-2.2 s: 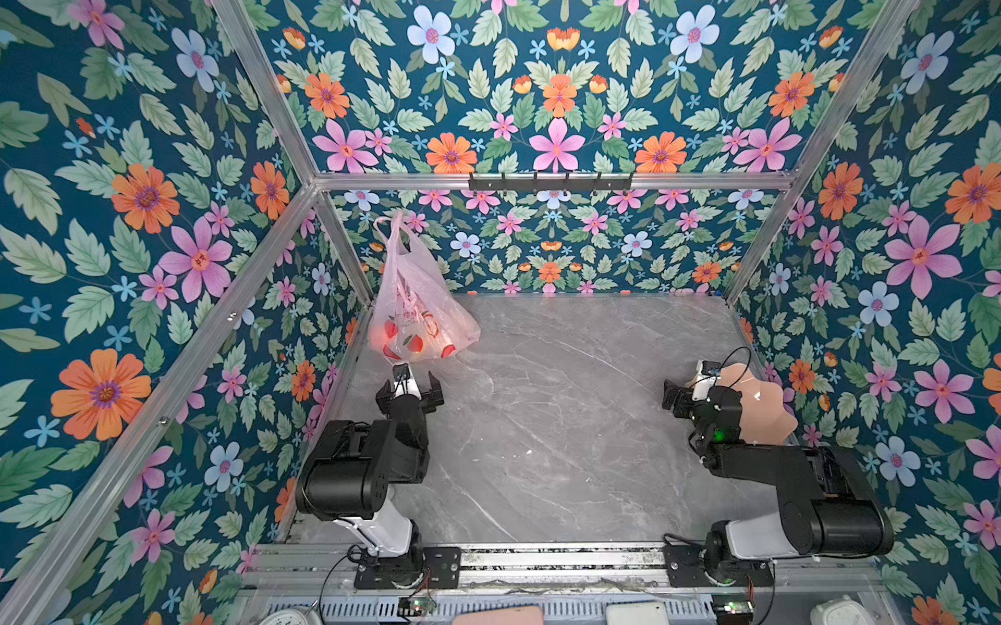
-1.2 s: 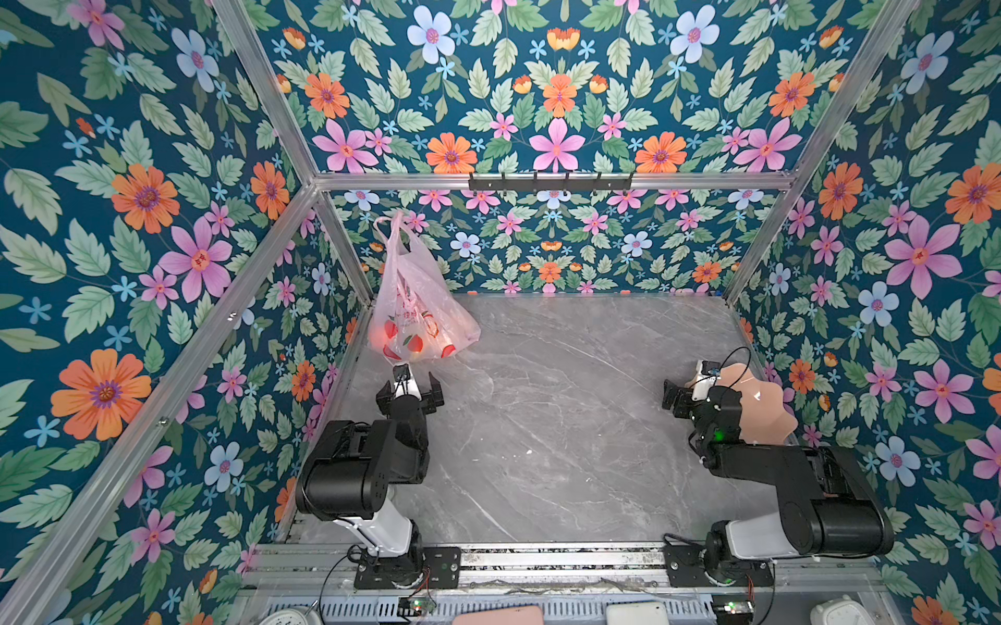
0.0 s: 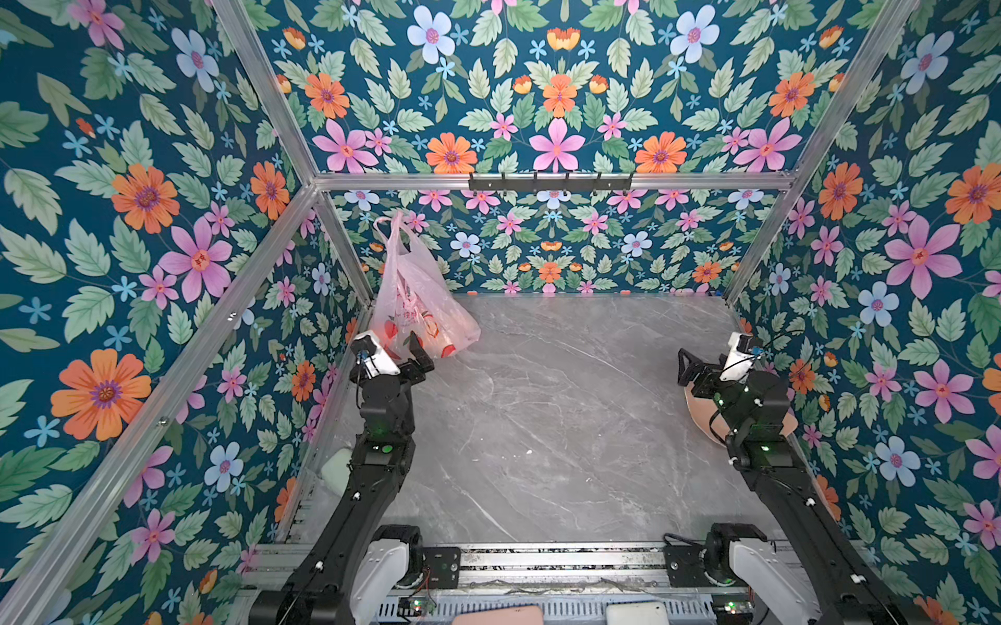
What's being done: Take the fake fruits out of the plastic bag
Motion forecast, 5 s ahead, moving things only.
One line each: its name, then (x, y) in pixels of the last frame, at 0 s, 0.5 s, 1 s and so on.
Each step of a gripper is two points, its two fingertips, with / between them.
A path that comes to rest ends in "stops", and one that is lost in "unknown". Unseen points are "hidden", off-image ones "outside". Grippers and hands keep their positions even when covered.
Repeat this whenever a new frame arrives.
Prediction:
pink plastic bag of fake fruits: (418, 306) (418, 306) (418, 306) (419, 306) (433, 304) (485, 314) (554, 345) (567, 368) stops
robot's left gripper: (369, 350)/(411, 334) (364, 363)/(402, 338) (367, 290)/(407, 272) (360, 260)/(397, 247) (403, 251)/(404, 251) (477, 255)/(477, 255) (547, 306)/(554, 307) (546, 325)/(569, 328) (544, 329)/(563, 332) (520, 326)/(521, 326) (493, 335)/(498, 333)
robot's right gripper: (681, 351)/(719, 357) (698, 362)/(730, 382) (683, 359)/(711, 378) (680, 367)/(708, 386) (678, 371)/(705, 390) (673, 368)/(699, 389) (621, 368)/(653, 371) (580, 361)/(616, 352) (566, 343)/(593, 339) (613, 344)/(614, 345) (635, 360)/(636, 361)

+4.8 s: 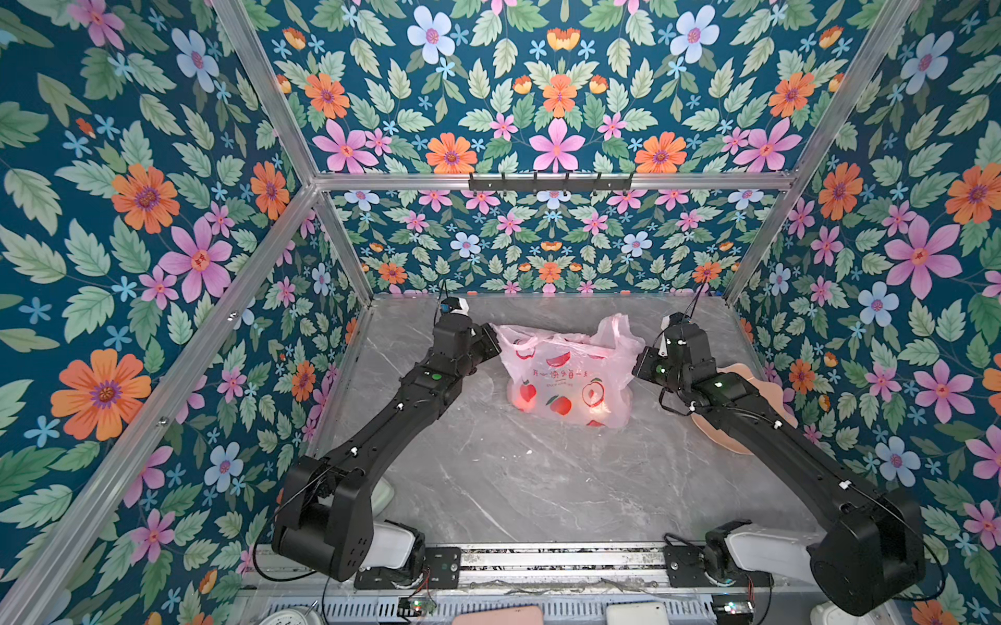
robot's left gripper: (493, 331)/(493, 330) (489, 333)/(520, 335) (518, 321)/(548, 354) (537, 298)/(559, 330) (518, 320)/(521, 322) (520, 324)/(520, 324) (516, 314)/(516, 314) (515, 312)/(515, 312) (494, 316)/(494, 316) (478, 343)/(481, 341) (441, 313)/(471, 304)
robot's right gripper: (637, 357)/(639, 358) (632, 360)/(634, 361) (632, 360)/(634, 361) (634, 364)/(636, 365) (641, 365)/(643, 366) (634, 356)/(635, 356) (601, 336)/(639, 335) (598, 317)/(639, 313) (635, 364)/(639, 365) (626, 384)/(627, 385) (617, 375)/(618, 376)

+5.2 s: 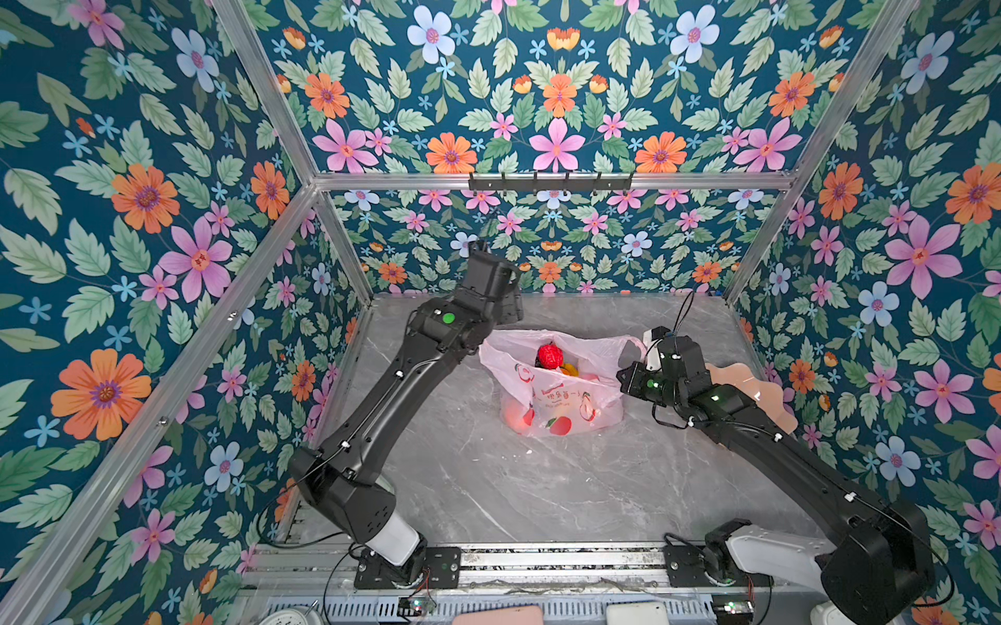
robot's left gripper: (479, 300)/(512, 296) (490, 350)/(524, 346) (500, 371)/(520, 366) (491, 347)/(491, 347) (513, 341)/(513, 341) (518, 341)/(518, 340) (511, 340)/(511, 340) (482, 317)/(483, 317) (456, 343)/(485, 338) (477, 332)/(514, 328) (480, 365)/(511, 362)
robot's right gripper: (617, 374)/(618, 375) (623, 376)/(624, 376) (626, 375)/(627, 376) (637, 369)/(638, 369) (646, 344)/(676, 359) (605, 352)/(642, 349) (604, 364)/(622, 361) (617, 348)/(619, 348) (607, 358)/(608, 358) (589, 359)/(591, 359) (595, 358)/(596, 358)

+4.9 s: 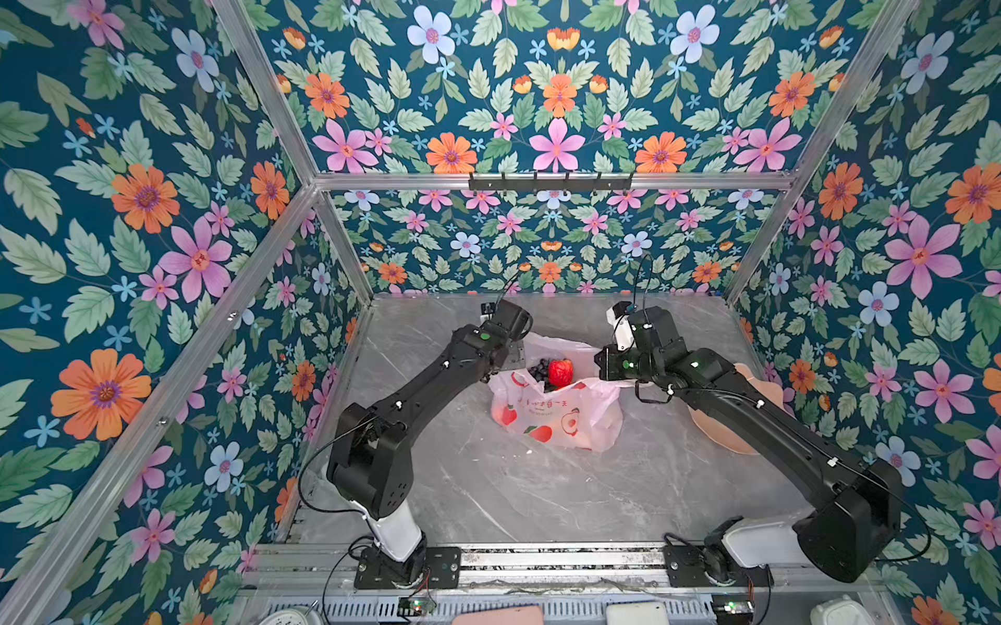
robot's left gripper: (480, 360)/(514, 357) (466, 390)/(466, 390) (501, 393)/(501, 393) (509, 394)/(509, 394) (509, 393)/(510, 393) (503, 403)/(509, 403) (480, 370)/(515, 372) (514, 357)/(549, 369) (486, 376)/(487, 376) (497, 356)/(497, 356) (499, 350)/(499, 350)
robot's right gripper: (594, 358)/(595, 358) (625, 349)/(626, 350) (601, 317)/(604, 319) (592, 325)/(629, 333) (577, 355)/(606, 356) (613, 389)/(613, 390) (611, 381)/(612, 382) (610, 377)/(611, 377) (624, 374)/(625, 374) (603, 366)/(613, 369) (590, 352)/(627, 344)

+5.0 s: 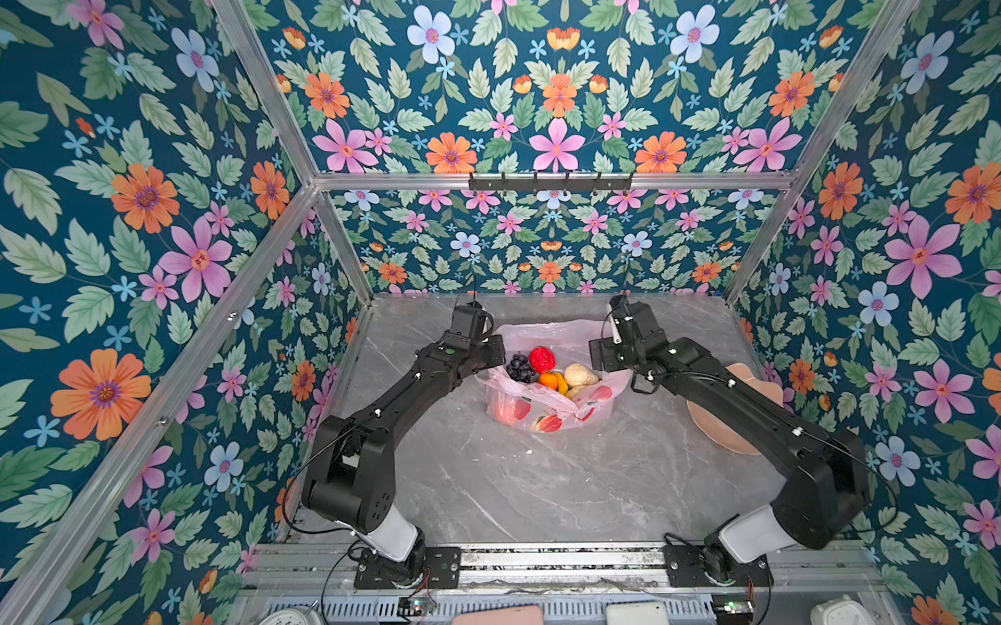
robot's left gripper: (499, 350)/(499, 350) (489, 353)/(489, 353) (477, 355)/(477, 355) (471, 340)/(491, 334) (466, 374)/(491, 369) (460, 404)/(460, 403) (490, 400)/(490, 400) (495, 402)/(499, 402) (491, 405)/(494, 404) (467, 397)/(500, 392) (482, 356)/(518, 364)
robot's right gripper: (592, 351)/(629, 344) (596, 363)/(614, 355) (612, 357)/(613, 357) (601, 350)/(602, 351) (599, 356)/(600, 356) (611, 345)/(611, 345) (589, 323)/(607, 336) (567, 356)/(598, 362) (606, 378)/(607, 379) stops

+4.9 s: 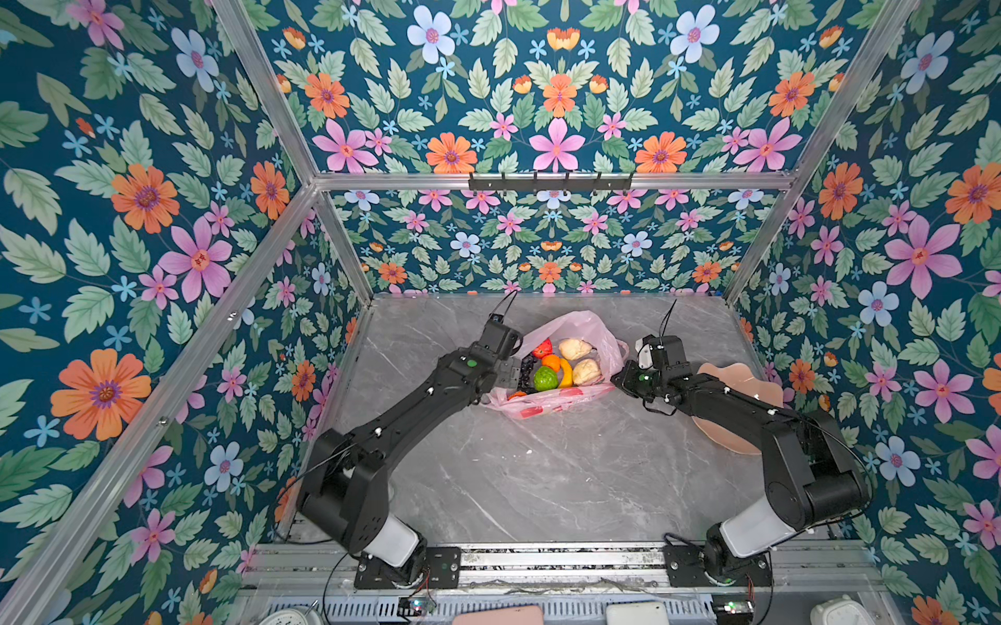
pink plastic bag of fake fruits: (555, 367) (546, 374) (504, 373) (497, 373) (501, 376) stops
peach scalloped plate: (741, 409) (741, 409) (741, 409) (741, 409) (741, 409) (741, 409) (741, 409) (741, 409) (739, 411) (720, 422) (698, 430)
robot's left gripper: (473, 362)/(510, 369) (477, 358)/(484, 358) (444, 360)/(444, 360) (451, 372)/(451, 372) (453, 377)/(454, 377) stops
robot's right gripper: (612, 379)/(613, 379) (616, 387)/(617, 388) (568, 378)/(569, 378) (567, 383)/(568, 383) (565, 382)/(584, 386) (614, 371)/(645, 378) (691, 375)/(730, 396) (690, 391)/(723, 417) (672, 401)/(703, 427) (645, 406)/(677, 428) (618, 419)/(652, 437)

